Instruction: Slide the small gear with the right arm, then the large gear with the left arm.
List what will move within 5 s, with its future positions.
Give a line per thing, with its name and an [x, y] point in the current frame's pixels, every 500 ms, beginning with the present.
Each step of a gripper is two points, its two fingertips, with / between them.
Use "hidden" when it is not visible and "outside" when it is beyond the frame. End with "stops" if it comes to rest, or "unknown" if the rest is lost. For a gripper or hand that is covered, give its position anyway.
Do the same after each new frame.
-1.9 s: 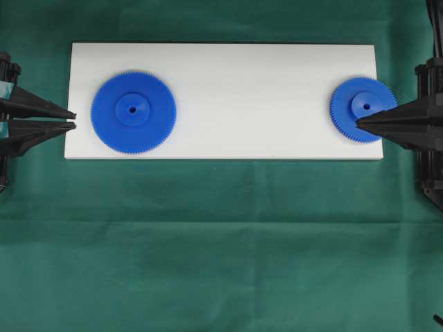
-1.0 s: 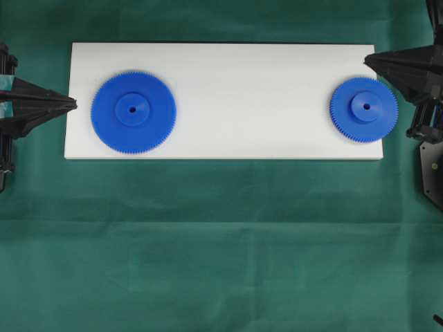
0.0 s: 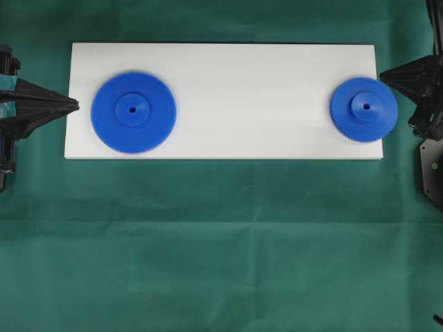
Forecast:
small blue gear: [363, 110] [363, 110] [363, 110] [363, 110] [361, 108] [355, 108] [303, 110] [226, 113] [184, 116] [183, 118] [195, 120]
large blue gear: [134, 112] [134, 112] [134, 112] [134, 112] [134, 112] [134, 112] [134, 112] [124, 112] [110, 113] stops
left gripper: [79, 102]/[79, 108] [79, 102]/[79, 108] [79, 104]/[79, 109] [80, 105]/[80, 110] [80, 105]/[80, 110] [80, 106]/[80, 111] [79, 108]/[79, 113] [74, 109]/[74, 114] [67, 110]/[67, 115] stops
right gripper: [380, 74]/[379, 77] [376, 93]/[377, 96] [370, 99]/[370, 103] [365, 104]/[365, 108] [360, 103]/[361, 107] [353, 103]/[354, 106] [301, 104]/[302, 108] [223, 107]/[224, 111] [181, 110]/[182, 113] [181, 112]/[181, 115] [192, 114]/[193, 117]

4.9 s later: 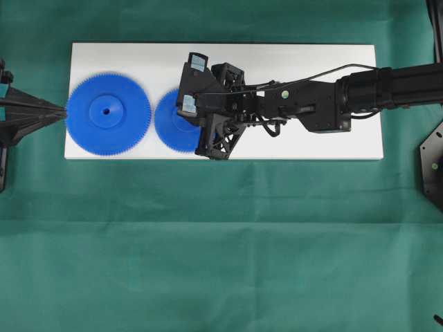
small blue gear: [186, 120] [233, 120] [314, 120] [350, 119] stops
left gripper: [66, 111]/[66, 116] [66, 112]/[66, 117] [68, 114]/[68, 118] [71, 115]/[71, 120] [72, 116]/[72, 120] [72, 116]/[72, 120] [72, 115]/[72, 120] [71, 113]/[71, 118] [66, 79]/[66, 83] [80, 87]/[80, 92] [99, 106]/[98, 109]
right gripper: [183, 113]/[184, 117] [229, 115]/[230, 118] [312, 114]/[313, 118] [349, 113]/[350, 117] [346, 100]/[347, 104] [349, 79]/[349, 83] [352, 75]/[352, 79] [352, 81]/[352, 86] stops

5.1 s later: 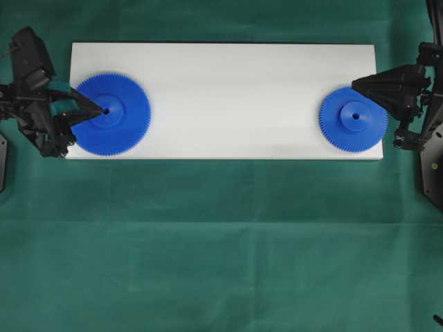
small blue gear: [353, 119] [353, 119] [353, 119] [353, 119] [353, 119] [353, 119] [361, 120] [368, 122] [374, 123] stops
large blue gear: [108, 114] [108, 114] [108, 114] [110, 113] [116, 112] [204, 100] [278, 104] [291, 111] [279, 117] [218, 117] [159, 116]
left gripper: [102, 109]/[102, 113] [105, 109]/[104, 112] [107, 109]/[107, 112] [112, 108]/[111, 111] [119, 106]/[118, 110] [208, 94]/[208, 98] [282, 98]/[282, 101] [296, 105]/[295, 109] [283, 111]/[282, 114] [222, 111]/[221, 115] [162, 111]/[161, 114]
right gripper: [352, 82]/[352, 87] [352, 84]/[352, 88] [352, 85]/[352, 90] [352, 86]/[352, 91] [353, 86]/[353, 91] [355, 88]/[355, 93] [362, 90]/[362, 95] [364, 91]/[364, 95] [364, 91]/[364, 96] [364, 93]/[364, 98] [363, 94]/[363, 99]

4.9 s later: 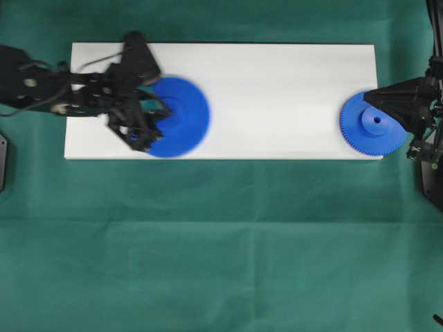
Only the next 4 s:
large blue gear: [168, 117] [119, 113] [100, 116] stops
left gripper: [172, 111]/[171, 115] [121, 108]/[120, 111] [102, 110]/[101, 113] [112, 100]/[111, 103] [99, 89]/[99, 94] [94, 95]/[94, 99] [89, 100]/[89, 105] [91, 103]/[91, 108] [92, 104]/[92, 109]

